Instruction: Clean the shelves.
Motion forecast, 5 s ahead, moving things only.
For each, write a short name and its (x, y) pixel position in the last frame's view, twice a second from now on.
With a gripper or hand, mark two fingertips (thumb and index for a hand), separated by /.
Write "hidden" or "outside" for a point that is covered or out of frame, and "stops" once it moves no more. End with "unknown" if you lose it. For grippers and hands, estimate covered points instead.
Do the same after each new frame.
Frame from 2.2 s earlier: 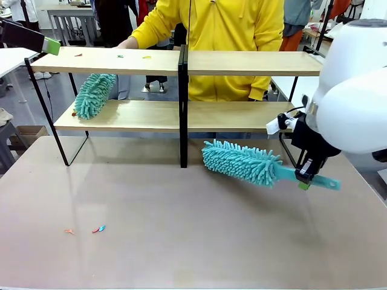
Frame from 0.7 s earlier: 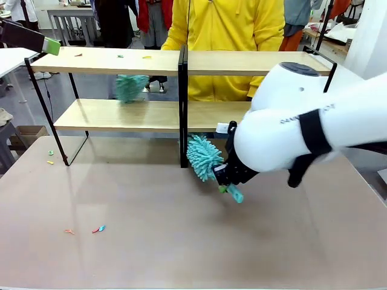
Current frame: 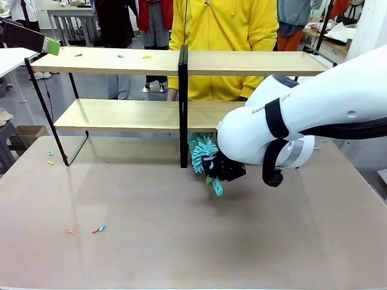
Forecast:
turquoise microfiber duster: (204, 157) (216, 156) (228, 155) (240, 155) (252, 154) (258, 157) (263, 161) (266, 165) (266, 170) (267, 175) (303, 195)
turquoise microfiber duster: (171, 121) hidden hidden hidden (162, 31) (137, 30) (107, 29) (81, 31) (62, 39) (43, 47) (128, 98)
small reddish-brown scrap: (79, 55) (79, 55) (79, 55) (79, 55) (79, 55) (75, 55) (70, 56) (60, 72) (45, 112) (30, 152) (27, 160)
small green scrap: (120, 56) (120, 56) (120, 56) (120, 56) (120, 56) hidden hidden hidden hidden (40, 154) (40, 154)
hand on the left: (172, 108)/(169, 112) (171, 126)/(169, 133) (169, 97)/(165, 102) (166, 55)/(160, 59) (163, 13)/(155, 16) (141, 4)/(136, 8) (115, 3)/(112, 9) (98, 8)/(97, 15) (95, 23)/(94, 29) (92, 38)/(91, 43) (144, 84)/(142, 89)
robot's right gripper: (211, 184)/(208, 183) (217, 183)/(213, 181) (233, 181)/(230, 179) (235, 179)/(233, 177) (235, 179)/(232, 177) (238, 179)/(235, 176) (241, 179)/(239, 175) (247, 176)/(245, 172) (247, 176)/(245, 173) (249, 178)/(246, 174) (306, 221)/(301, 217)

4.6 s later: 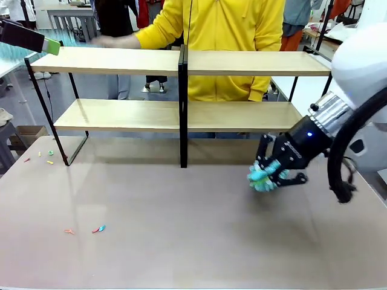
turquoise microfiber duster: (267, 176) (312, 200) (315, 199) (303, 193) (304, 185) (324, 135) (329, 53) (323, 62) (324, 64) (307, 111) (277, 172)
turquoise microfiber duster: (39, 48) (151, 110) hidden hidden hidden (181, 123) (190, 123) stops
hand on the left: (92, 40)/(91, 45) (157, 94)/(155, 100) (170, 120)/(168, 125) (171, 122)/(169, 128) (175, 109)/(172, 115) (180, 106)/(178, 112) (187, 103)/(185, 109) (193, 103)/(190, 109) stops
robot's left gripper: (57, 49)/(25, 33) (57, 49)/(25, 33) (57, 49)/(25, 33) (57, 49)/(25, 33) (57, 49)/(25, 33) (57, 49)/(25, 33) (57, 49)/(25, 33) (57, 49)/(25, 33) (57, 49)/(25, 33) (87, 80)/(63, 69) (111, 144)/(106, 153)
robot's right gripper: (254, 185)/(251, 181) (316, 224)/(310, 220) (334, 220)/(327, 218) (341, 222)/(335, 220) outside outside outside outside outside outside (350, 188)/(352, 189)

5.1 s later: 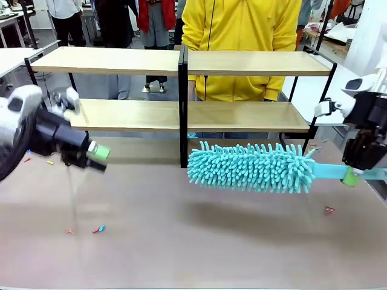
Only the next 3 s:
turquoise microfiber duster: (275, 169) (279, 173) (279, 189) (275, 204) (268, 212) stops
robot's left gripper: (106, 161)/(105, 172) (94, 197)/(101, 208) (95, 188)/(100, 198) stops
robot's right gripper: (345, 183)/(347, 184) (345, 184)/(346, 185) (343, 192)/(346, 193) (338, 168)/(340, 171) (346, 144)/(347, 149) (343, 141)/(356, 136) (342, 140)/(351, 140)

